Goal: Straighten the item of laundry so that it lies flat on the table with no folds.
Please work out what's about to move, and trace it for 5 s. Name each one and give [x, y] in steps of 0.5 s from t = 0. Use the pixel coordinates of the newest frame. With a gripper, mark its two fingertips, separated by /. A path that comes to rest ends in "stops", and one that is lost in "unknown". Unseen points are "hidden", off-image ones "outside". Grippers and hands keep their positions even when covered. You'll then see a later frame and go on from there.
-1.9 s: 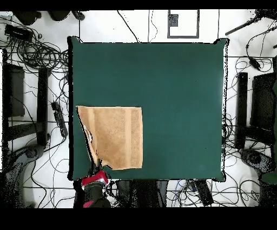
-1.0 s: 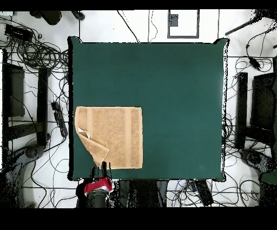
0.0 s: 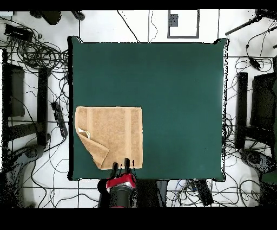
gripper: [120, 163]/[128, 160] [126, 155]/[134, 152] [125, 151]/[129, 149] [126, 146]/[126, 146] [121, 142]/[121, 142] [118, 141]/[118, 141] [117, 141]/[117, 141] [118, 141]/[118, 141] [123, 142]/[123, 142] [124, 139]/[124, 139] [123, 134]/[123, 134]

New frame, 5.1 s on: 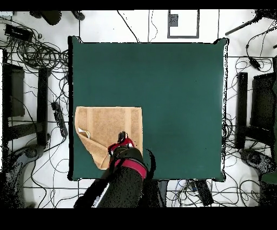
gripper: [123, 134]/[123, 134] [119, 128]/[119, 128] [124, 128]/[124, 128] [129, 125]/[129, 125] [131, 118]/[131, 118] [131, 115]/[131, 115] [135, 119]/[135, 119] [142, 121]/[142, 121] [141, 118]/[141, 118] [141, 117]/[141, 117] [135, 111]/[135, 111]

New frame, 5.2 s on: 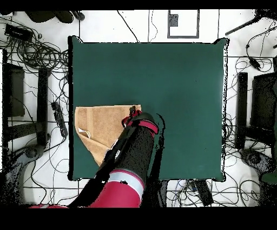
tan towel: [111, 135] [111, 135] [111, 134] [112, 133] [113, 132] [113, 131] [113, 131] [116, 125] [121, 116] [123, 112] [125, 109]
gripper: [132, 108]/[132, 108] [134, 117]/[134, 117] [133, 120]/[133, 120] [134, 115]/[134, 115] [134, 115]/[134, 115] [134, 114]/[134, 114] [135, 113]/[135, 113] [136, 107]/[136, 107] [142, 96]/[142, 96] [143, 91]/[143, 91] [144, 88]/[144, 88]

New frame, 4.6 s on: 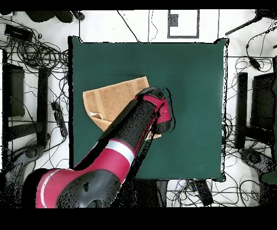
tan towel: [123, 112] [125, 108] stops
gripper: [143, 91]/[143, 91] [144, 87]/[144, 87] [145, 85]/[145, 85] [143, 88]/[143, 88] [131, 102]/[131, 102] [120, 106]/[120, 106] [126, 118]/[129, 110] [128, 125]/[132, 117] [130, 125]/[134, 118] [126, 119]/[131, 112] [128, 117]/[133, 110]

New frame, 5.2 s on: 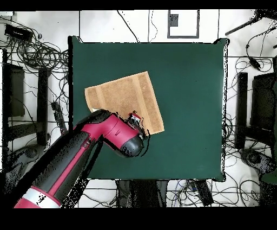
gripper: [129, 120]/[134, 114] [130, 124]/[134, 117] [130, 123]/[134, 116] [127, 122]/[132, 116] [120, 121]/[125, 115] [118, 123]/[123, 116] [119, 126]/[122, 119] [120, 124]/[120, 124] [120, 124]/[120, 124] [120, 124]/[120, 124] [118, 127]/[118, 127]

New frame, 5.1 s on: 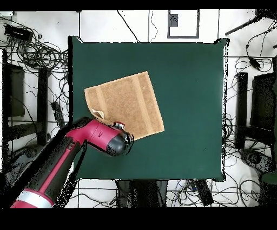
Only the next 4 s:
tan towel: [126, 108] [125, 108] [125, 109] [125, 109] [125, 110] [125, 112] [124, 115] stops
gripper: [118, 128]/[118, 128] [114, 131]/[114, 131] [113, 134]/[113, 134] [113, 138]/[113, 138] [113, 139]/[113, 139] [111, 145]/[111, 145] [106, 149]/[106, 149] [109, 152]/[113, 146] [114, 154]/[118, 148]

